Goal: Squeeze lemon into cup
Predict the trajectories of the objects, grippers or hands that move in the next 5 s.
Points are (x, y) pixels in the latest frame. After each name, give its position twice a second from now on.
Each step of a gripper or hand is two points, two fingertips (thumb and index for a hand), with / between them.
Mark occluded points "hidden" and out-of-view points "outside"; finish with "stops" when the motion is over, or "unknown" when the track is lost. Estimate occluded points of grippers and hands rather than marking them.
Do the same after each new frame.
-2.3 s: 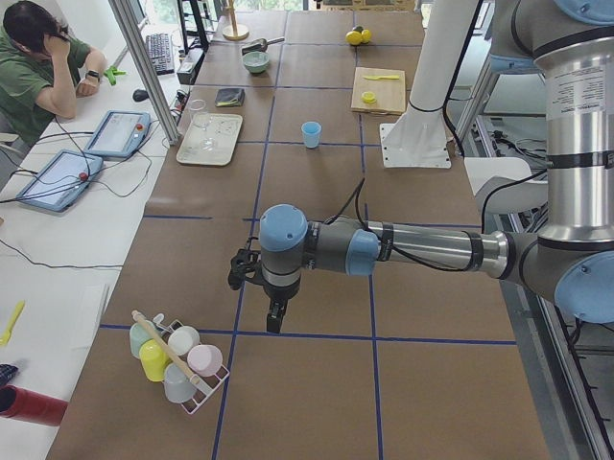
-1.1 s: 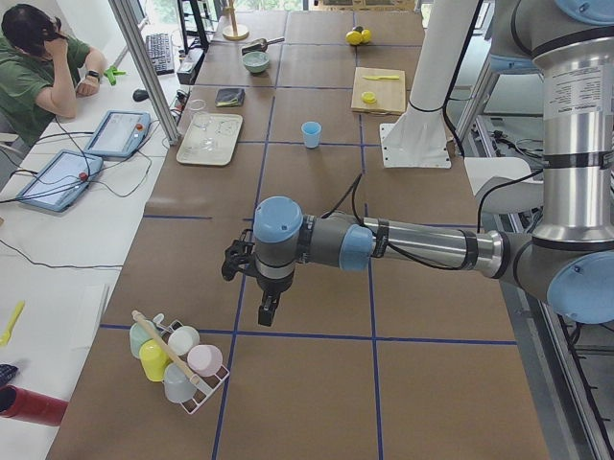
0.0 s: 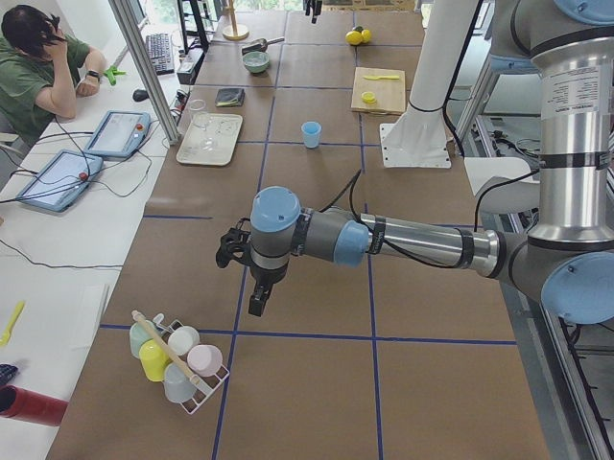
yellow lemon slice: (368, 95) (368, 95) (368, 95) (368, 95) (368, 95) (368, 95) (368, 95) (367, 95) (366, 90) (365, 82) (358, 80)
robot's left gripper: (259, 312)/(272, 280) (253, 305)/(267, 275) stops
robot's right gripper: (313, 23)/(307, 16) (327, 49)/(323, 42) (349, 79)/(347, 69) (367, 93)/(364, 83) (368, 100)/(365, 89) (369, 101)/(366, 90) (370, 102)/(367, 91) (369, 101)/(367, 94) (369, 100)/(367, 93) (369, 92)/(368, 87) (364, 83)/(363, 81)

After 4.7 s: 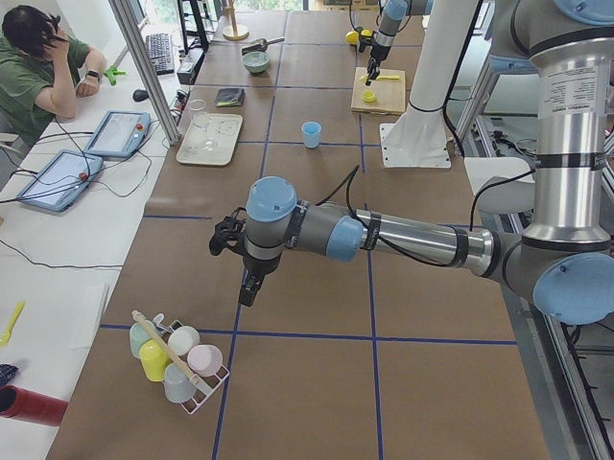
yellow lemon slice: (365, 79) (354, 81) (340, 89) (318, 107) (306, 117) hidden hidden hidden hidden hidden hidden
robot's left gripper: (248, 301)/(264, 271) (250, 303)/(265, 273) (250, 303)/(265, 273) (251, 304)/(266, 274) (253, 306)/(267, 275) (253, 306)/(267, 276) (253, 307)/(267, 276) (250, 304)/(265, 274) (230, 278)/(248, 251) (209, 259)/(232, 236) (210, 245)/(234, 223)
robot's right gripper: (368, 86)/(367, 84) (362, 85)/(361, 82) (342, 95)/(342, 93) (319, 115)/(319, 112) (309, 126)/(309, 123) (309, 128)/(309, 121) (310, 130)/(311, 115) (304, 120)/(304, 105) (284, 91)/(281, 77) (270, 50)/(264, 39) (288, 22)/(282, 13)

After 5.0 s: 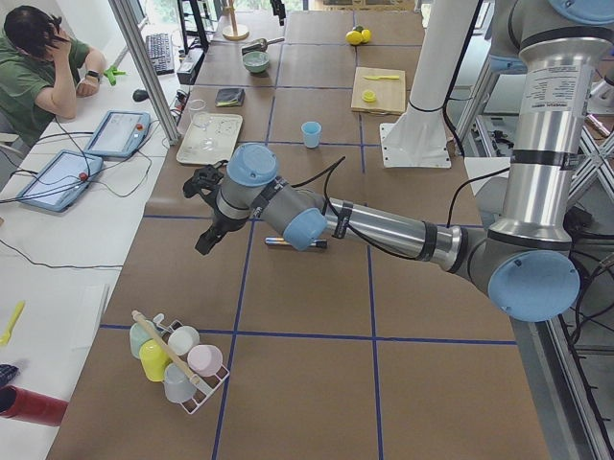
steel muddler with black tip: (296, 242) (296, 242) (296, 242) (296, 242) (296, 242) (296, 242) (296, 242) (296, 243) (297, 243) (286, 213) (275, 183)
robot's left gripper: (208, 247)/(232, 224) (230, 236)/(248, 215) (247, 241)/(256, 220) (259, 246)/(264, 229) (264, 246)/(269, 230) (266, 249)/(271, 233) (268, 249)/(273, 234) (268, 250)/(273, 236) (271, 245)/(273, 239) (272, 230)/(274, 224) (256, 195)/(260, 190)
robot's right gripper: (286, 24)/(280, 14) (302, 10)/(299, 1) (306, 10)/(303, 0) stops

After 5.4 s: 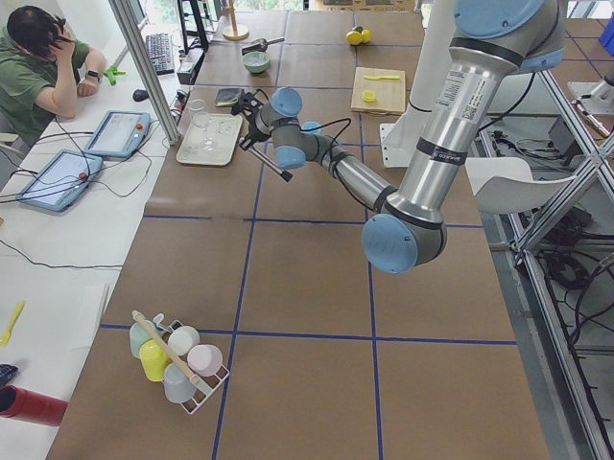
steel muddler with black tip: (267, 161) (278, 140) (289, 120) (300, 99) (303, 107) (306, 112) (305, 113) (294, 119) (282, 124) (278, 144) (285, 182)
hand on the left: (50, 44)/(59, 30) (51, 42)/(60, 29) (51, 40)/(62, 28) (52, 38)/(63, 28) (84, 63)/(94, 57) (107, 72)/(117, 72) (119, 72)/(130, 76) stops
robot's left gripper: (244, 152)/(248, 147) (245, 118)/(251, 113) (276, 100)/(282, 96) (289, 75)/(295, 72) (293, 85)/(299, 82) (294, 98)/(300, 95) (294, 88)/(300, 85) (277, 73)/(284, 70) (261, 94)/(266, 90) (253, 133)/(258, 129) (258, 173)/(261, 169)

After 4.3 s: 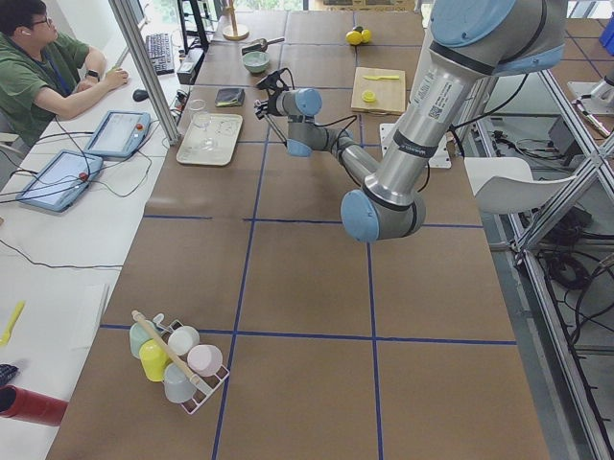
steel muddler with black tip: (275, 127) (282, 165) (288, 197) (294, 220) (300, 243) (300, 247) (300, 248) hidden hidden hidden hidden
robot's left gripper: (255, 115)/(260, 111) (255, 151)/(259, 147) (262, 199)/(264, 194) (268, 235)/(269, 229) (273, 250)/(275, 245) (273, 250)/(276, 236) (257, 239)/(265, 221) (223, 289)/(242, 265) (251, 343)/(263, 308) (269, 349)/(279, 313) (276, 348)/(285, 312)

